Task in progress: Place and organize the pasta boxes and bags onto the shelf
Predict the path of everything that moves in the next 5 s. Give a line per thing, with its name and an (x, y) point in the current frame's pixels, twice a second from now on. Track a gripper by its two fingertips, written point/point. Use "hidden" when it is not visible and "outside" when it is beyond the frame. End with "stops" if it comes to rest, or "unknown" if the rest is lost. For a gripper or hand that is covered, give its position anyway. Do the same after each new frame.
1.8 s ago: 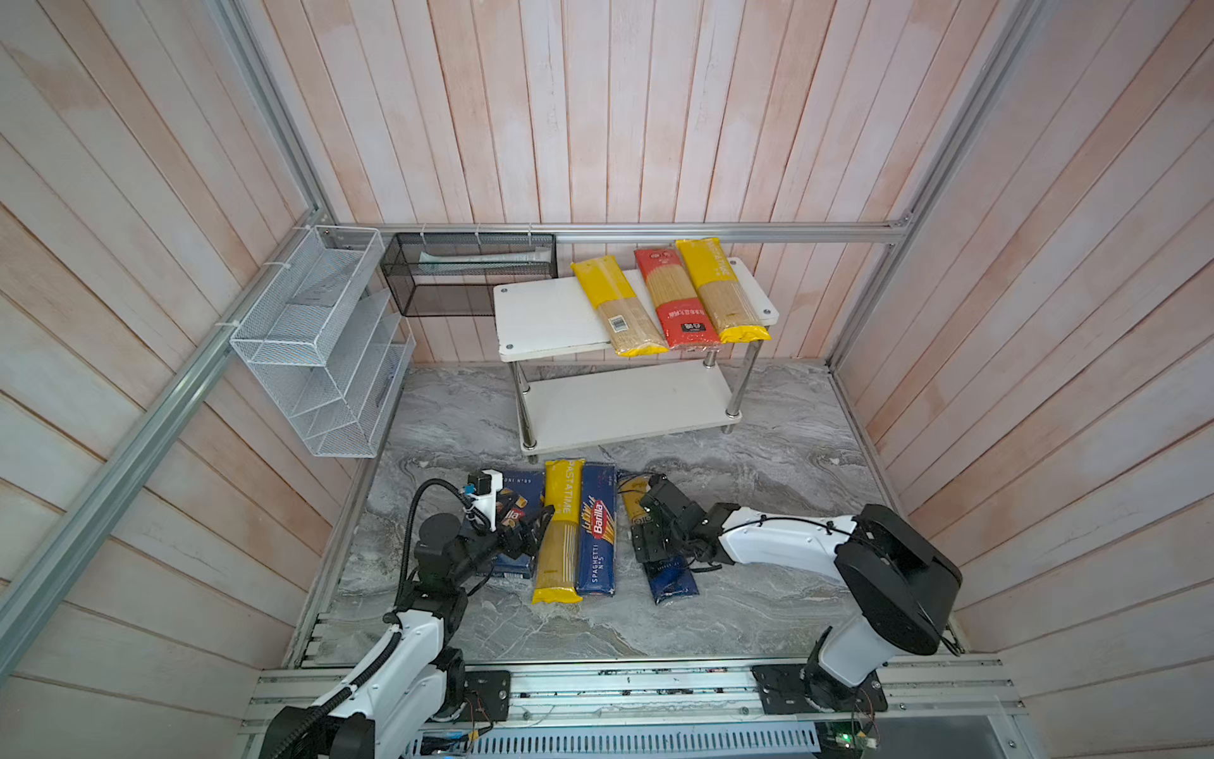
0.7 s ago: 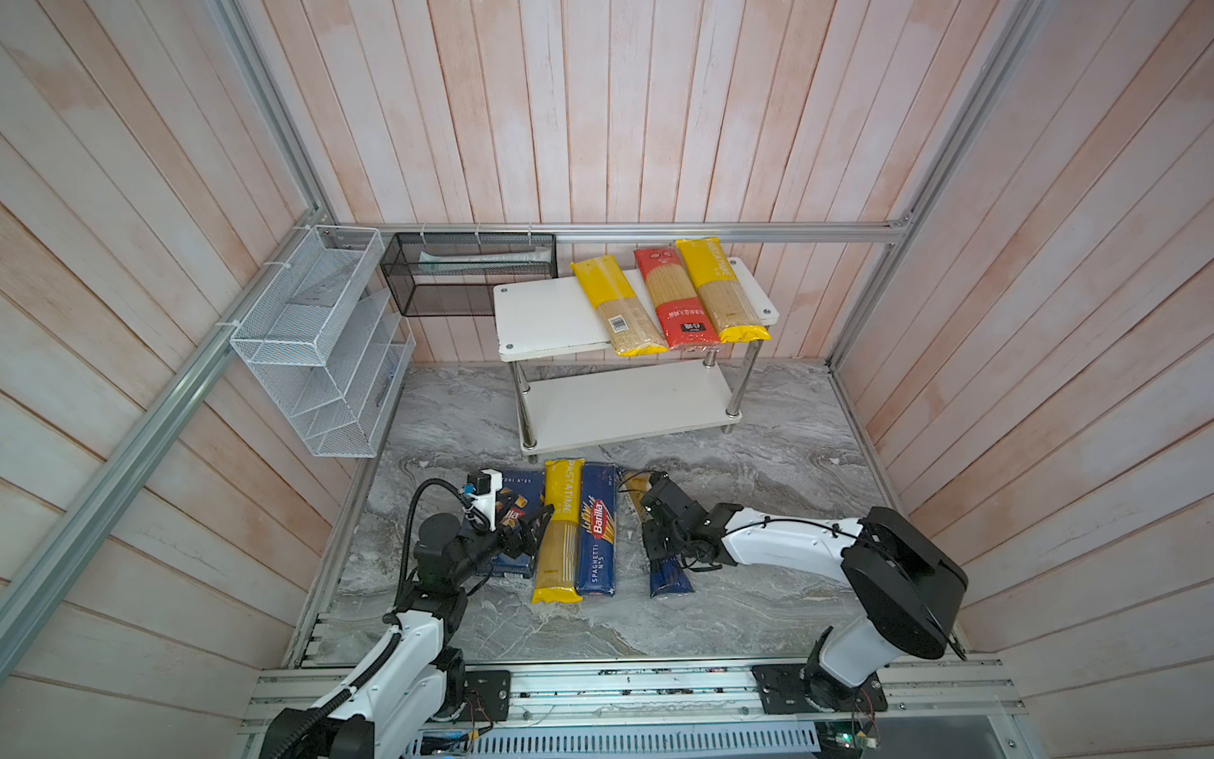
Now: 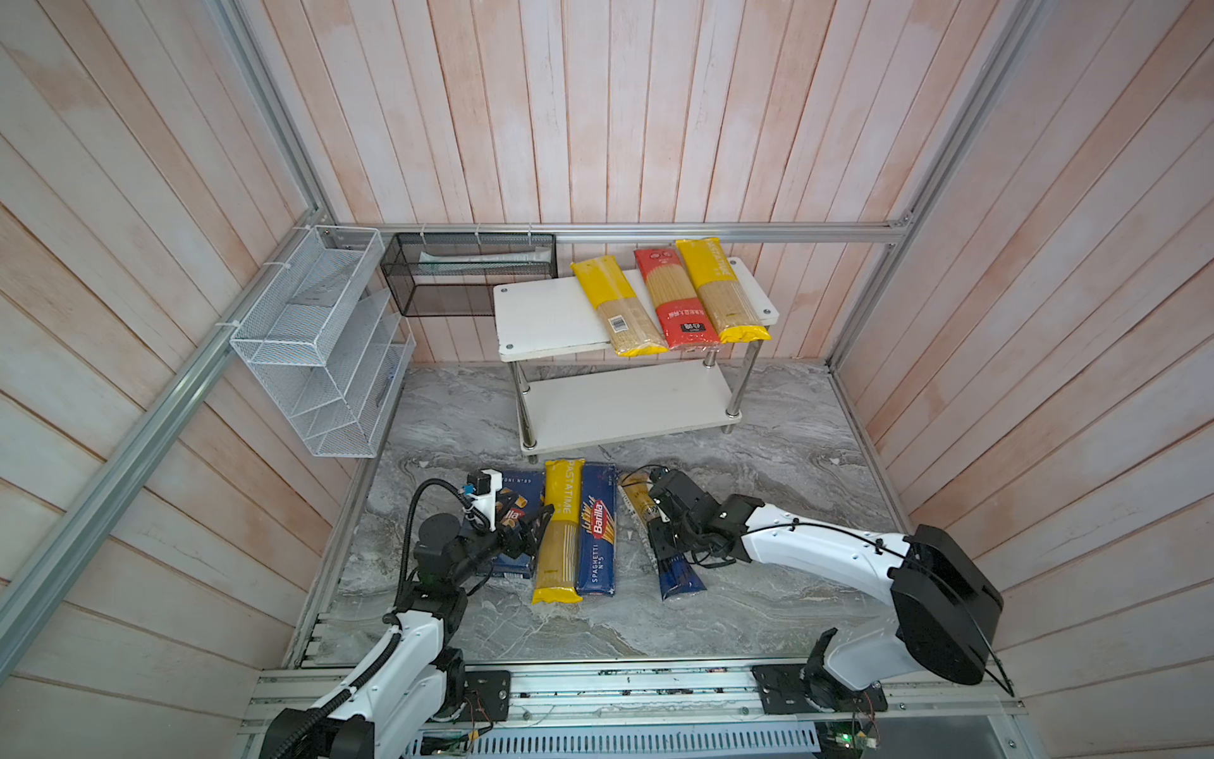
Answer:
blue-ended clear spaghetti bag: (660, 533) (647, 501) (634, 469) (619, 437) (594, 402) (577, 361) (577, 334) (577, 314) (577, 301) (577, 292) (572, 315)
robot's right gripper: (652, 536)/(661, 533) (646, 503)/(656, 501) (637, 490)/(646, 485) (618, 447)/(627, 441) (594, 416)/(603, 410) (575, 372)/(586, 366) (579, 339)/(590, 334) (569, 330)/(580, 326) (570, 313)/(581, 311) (570, 304)/(581, 302) (564, 300)/(586, 298)

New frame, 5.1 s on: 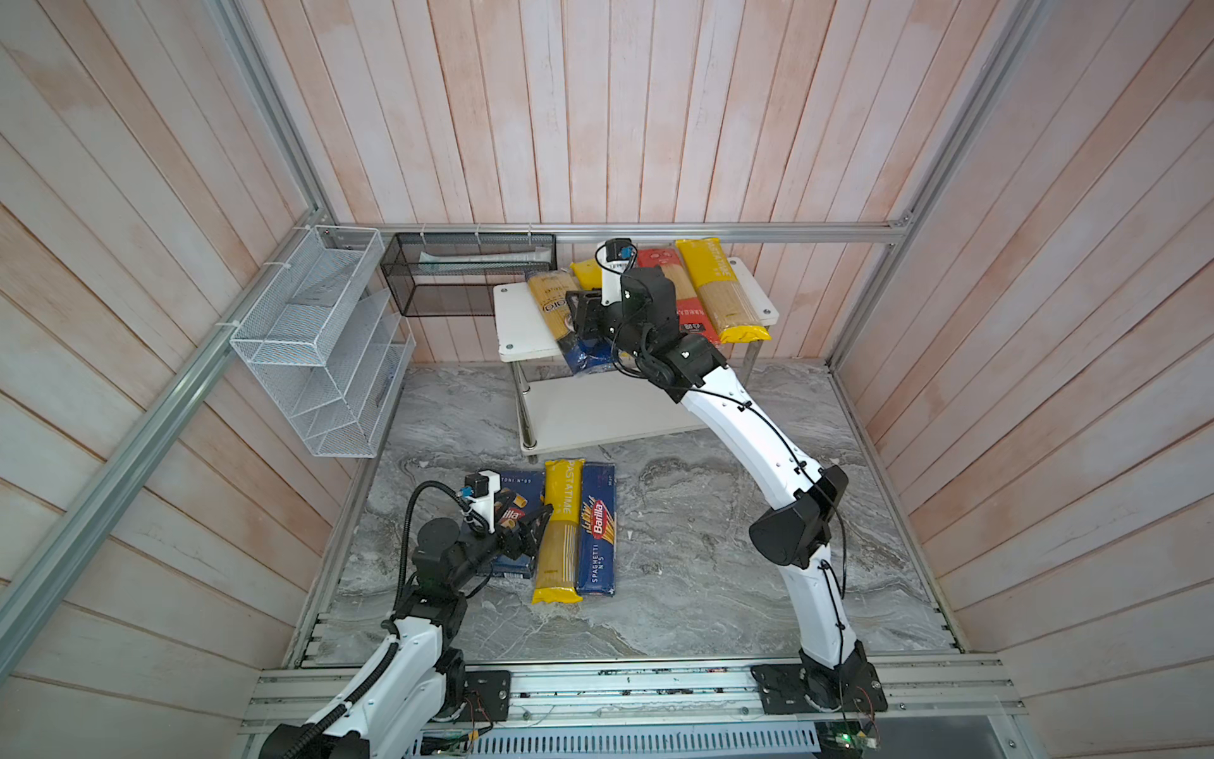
robot's right gripper: (565, 295)/(588, 293) (574, 300)/(602, 292) (602, 371)/(627, 358) (573, 381)/(596, 367) (557, 365)/(581, 351) (585, 407)/(607, 386) (615, 478)/(635, 457) (618, 515)/(648, 501) (603, 544)/(641, 530) (593, 545)/(630, 533) (590, 541)/(627, 529)

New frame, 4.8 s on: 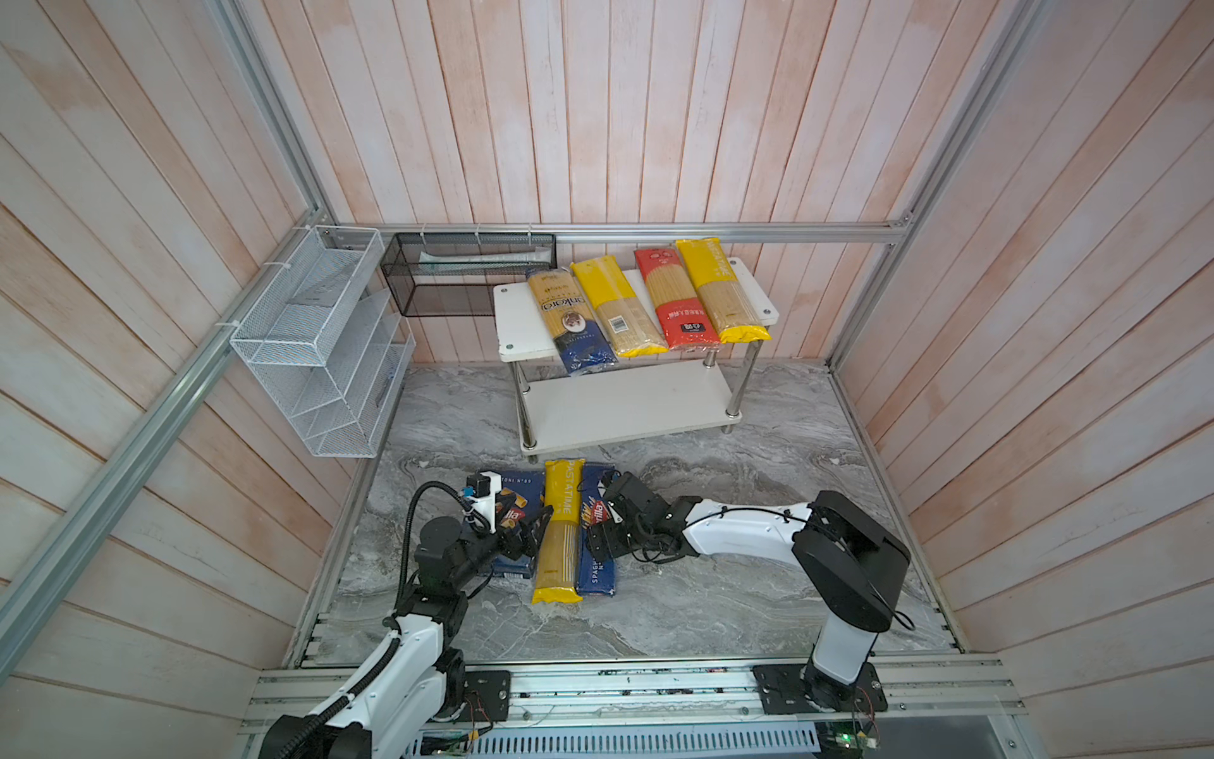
narrow blue Barilla box: (598, 528) (598, 528) (598, 528) (598, 528) (598, 528) (599, 527) (622, 522) stops
robot's right gripper: (588, 543)/(625, 530) (610, 536)/(647, 528) (646, 531)/(685, 527) (612, 526)/(650, 517) (584, 542)/(624, 529) (586, 547)/(627, 533) (621, 542)/(661, 527) (611, 540)/(650, 521) (613, 547)/(651, 527) (611, 551)/(649, 531) (618, 539)/(633, 531)

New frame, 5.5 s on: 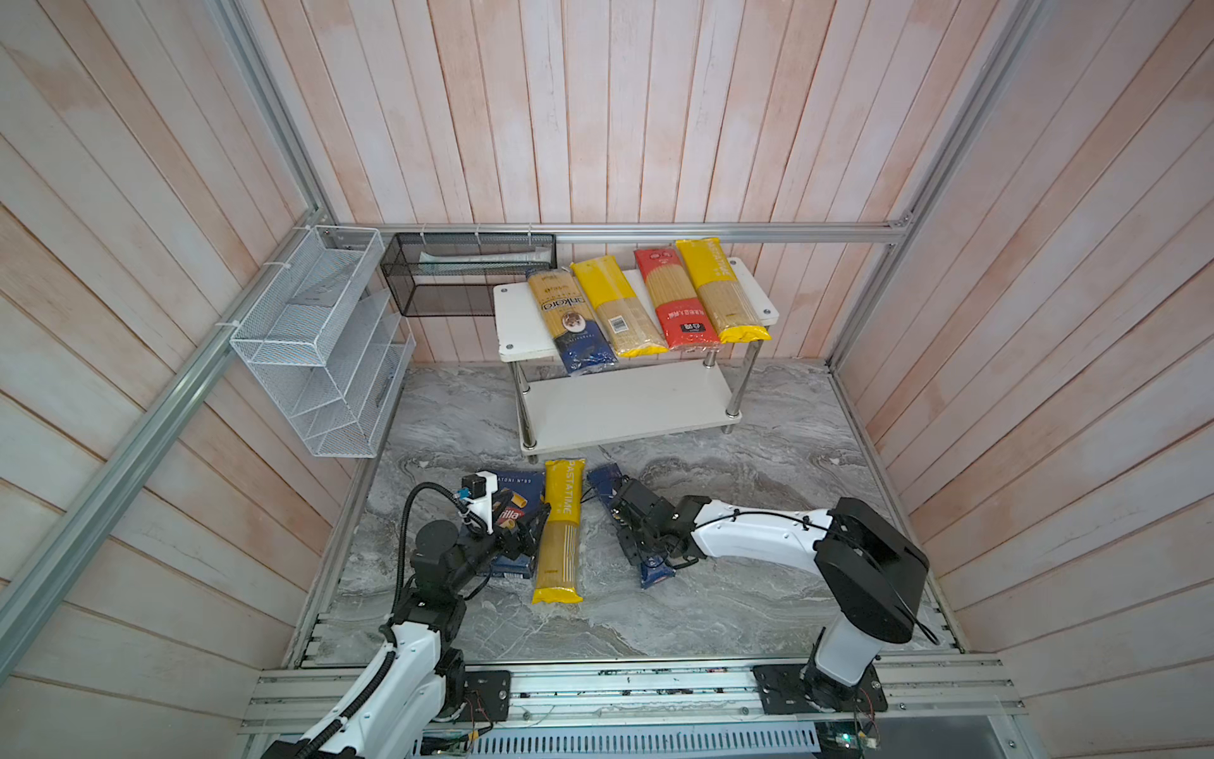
narrow blue Barilla box: (630, 524) (649, 508) (662, 468) (680, 448) (688, 429) (687, 412) (692, 399) stops
robot's right gripper: (627, 541)/(641, 534) (646, 527)/(660, 520) (662, 476)/(677, 471) (681, 455)/(695, 452) (682, 449)/(695, 445) (681, 420)/(694, 418) (686, 412)/(698, 409) (687, 411)/(710, 408) (696, 424)/(721, 421) (702, 452)/(729, 450) (685, 456)/(709, 455)

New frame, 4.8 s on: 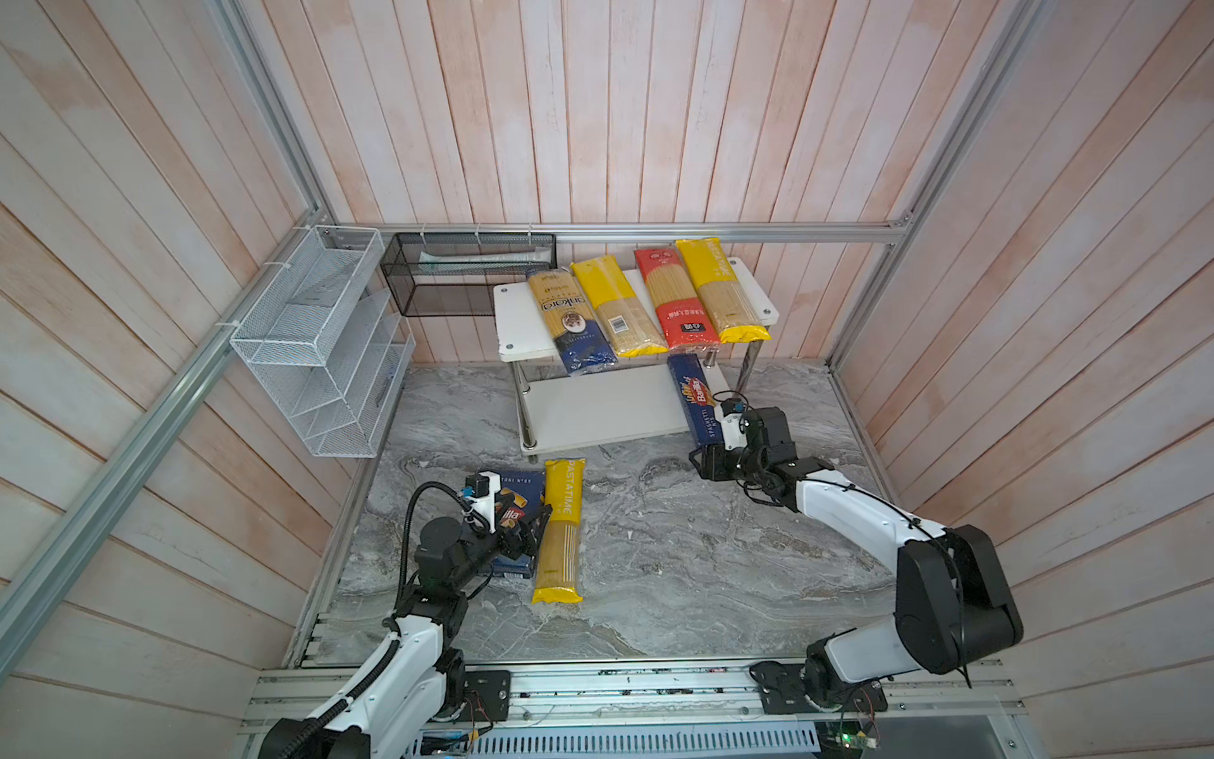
yellow spaghetti bag: (560, 531) (560, 531) (560, 531) (560, 531) (560, 531) (560, 531) (560, 531) (561, 531) (579, 527) (603, 520) (603, 520)
robot's left gripper: (514, 495)/(550, 508) (514, 495)/(550, 508) (514, 497)/(550, 509) (476, 480)/(521, 484) (467, 486)/(514, 488) stops
robot's right gripper: (691, 457)/(715, 455) (683, 454)/(706, 453) (682, 455)/(707, 453) (640, 507)/(667, 499) (616, 532)/(646, 522) (599, 533)/(629, 523) (569, 535)/(601, 521) (551, 551)/(584, 534) (580, 543)/(615, 526) (618, 534)/(654, 518) (606, 548)/(640, 522)

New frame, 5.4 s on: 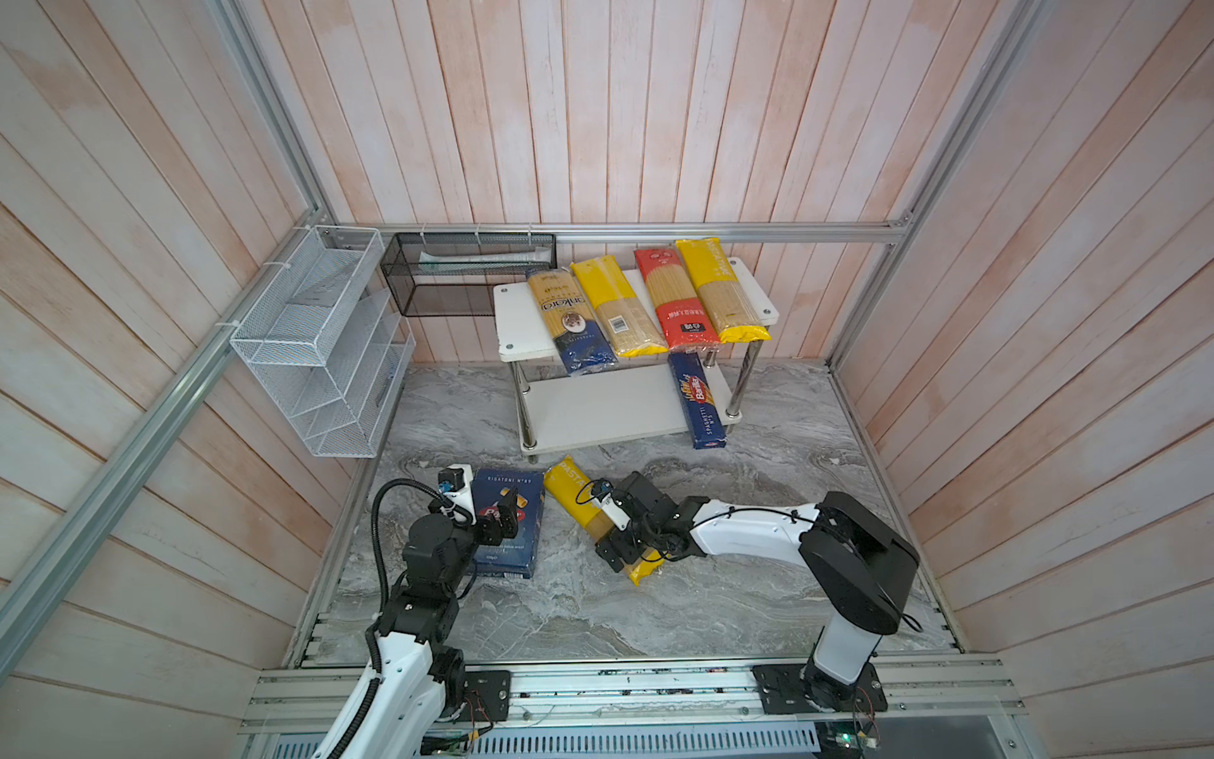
yellow spaghetti bag: (603, 520) (604, 520) (605, 520) (607, 520) (628, 529) (640, 497) (650, 463) (658, 436) (664, 426) (662, 413) (664, 402)
robot's right gripper: (599, 552)/(628, 521) (596, 549)/(624, 518) (599, 543)/(618, 522) (611, 536)/(616, 530) (632, 544)/(638, 539) (649, 523)/(656, 520) (651, 472)/(659, 470) (654, 452)/(661, 450) (661, 441)/(668, 439) (660, 426)/(667, 425) (660, 412)/(667, 411)

